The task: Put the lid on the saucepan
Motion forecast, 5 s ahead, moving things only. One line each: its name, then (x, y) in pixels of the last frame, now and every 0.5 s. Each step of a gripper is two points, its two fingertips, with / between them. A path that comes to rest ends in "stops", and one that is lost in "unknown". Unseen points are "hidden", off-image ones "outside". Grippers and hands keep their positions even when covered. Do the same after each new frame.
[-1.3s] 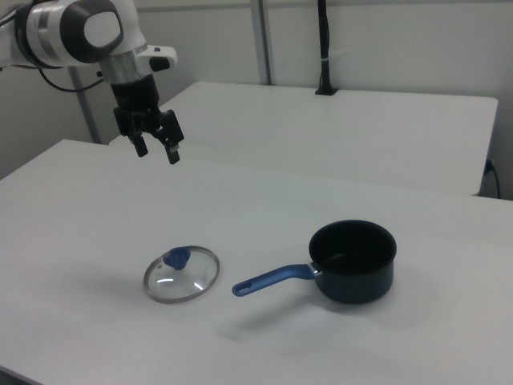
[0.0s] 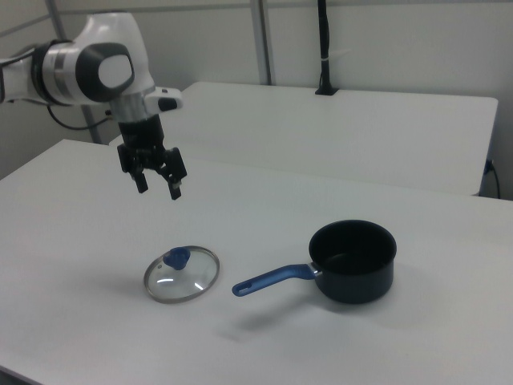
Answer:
glass lid with blue knob: (181, 273) (181, 273) (181, 273) (181, 273) (182, 273) (186, 271) (240, 248) (294, 224) (331, 214) (344, 225) (350, 233)
black robot gripper: (143, 190)/(176, 197) (151, 213)/(183, 219) (159, 235)/(190, 242) (166, 254)/(196, 260) (167, 257)/(192, 263) (172, 259)/(191, 264) (225, 236)/(246, 242) (279, 213)/(300, 220) (314, 204)/(337, 212) (326, 215)/(350, 223) (331, 222)/(356, 231)

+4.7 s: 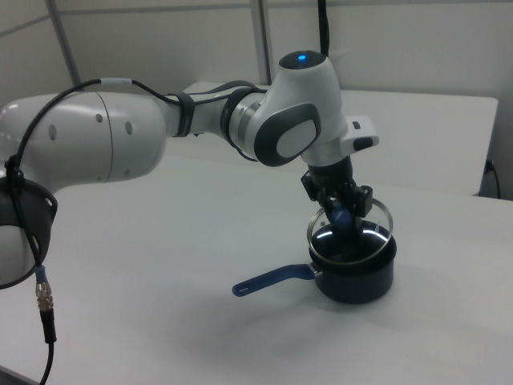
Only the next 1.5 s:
glass lid with blue knob: (350, 229) (350, 236) (351, 240) (352, 243)
black robot gripper: (331, 219)/(355, 227) (332, 225)/(356, 234) (309, 204)/(339, 215) (282, 180)/(319, 192)

